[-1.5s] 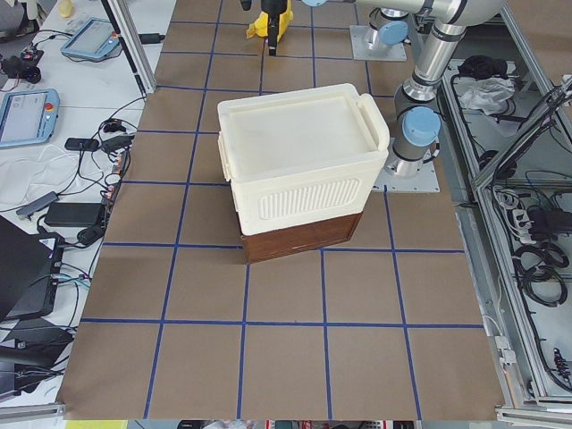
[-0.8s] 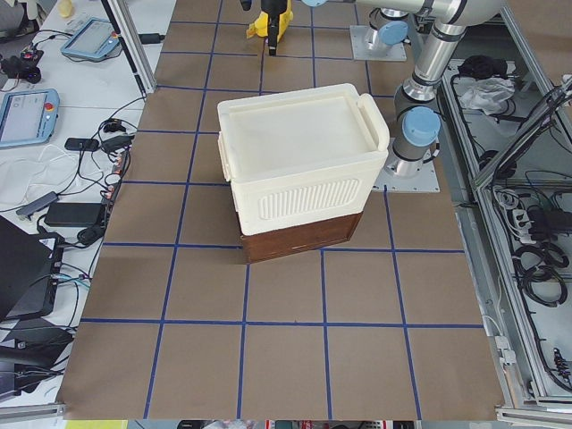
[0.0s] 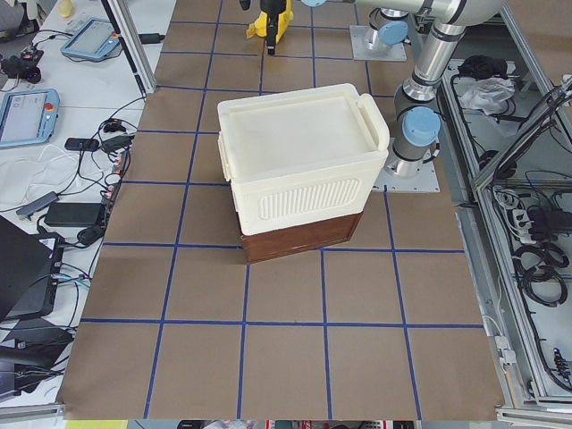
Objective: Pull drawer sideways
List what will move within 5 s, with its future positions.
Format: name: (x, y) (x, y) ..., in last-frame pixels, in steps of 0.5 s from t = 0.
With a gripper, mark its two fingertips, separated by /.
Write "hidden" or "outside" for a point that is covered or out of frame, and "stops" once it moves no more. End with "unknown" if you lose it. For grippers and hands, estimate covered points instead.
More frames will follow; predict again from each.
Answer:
robot gripper: (271, 55)/(272, 48) (271, 67)/(271, 60) (271, 79)/(271, 72) (271, 95)/(271, 88) (271, 115)/(271, 108) (272, 135)/(272, 127) (275, 143)/(274, 135) (277, 150)/(277, 142) (280, 157)/(279, 149) stops

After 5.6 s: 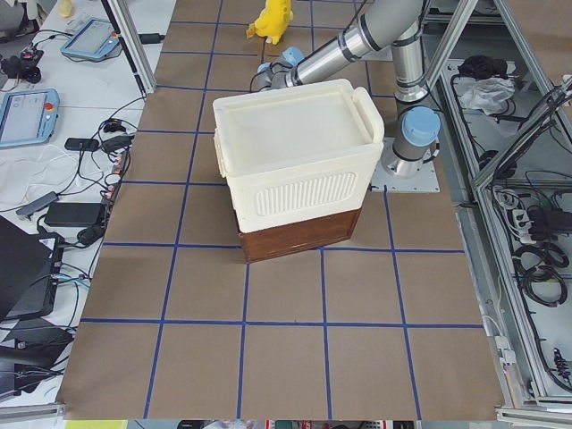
robot gripper: (280, 153)/(279, 147) (279, 150)/(278, 144) (278, 147)/(277, 140) (277, 143)/(276, 137) (276, 139)/(275, 132) (275, 135)/(274, 128) (275, 133)/(274, 126) (274, 131)/(274, 124) (274, 128)/(273, 121) (271, 110)/(271, 103) (267, 83)/(267, 76)

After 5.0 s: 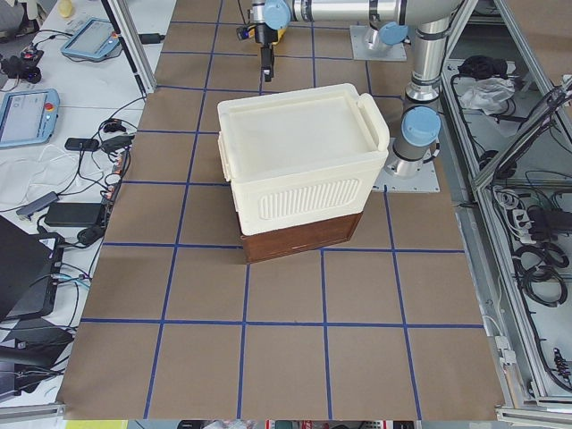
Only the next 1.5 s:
robot gripper: (267, 81)/(267, 74) (273, 69)/(273, 62) (276, 61)/(276, 55) (276, 62)/(276, 55)

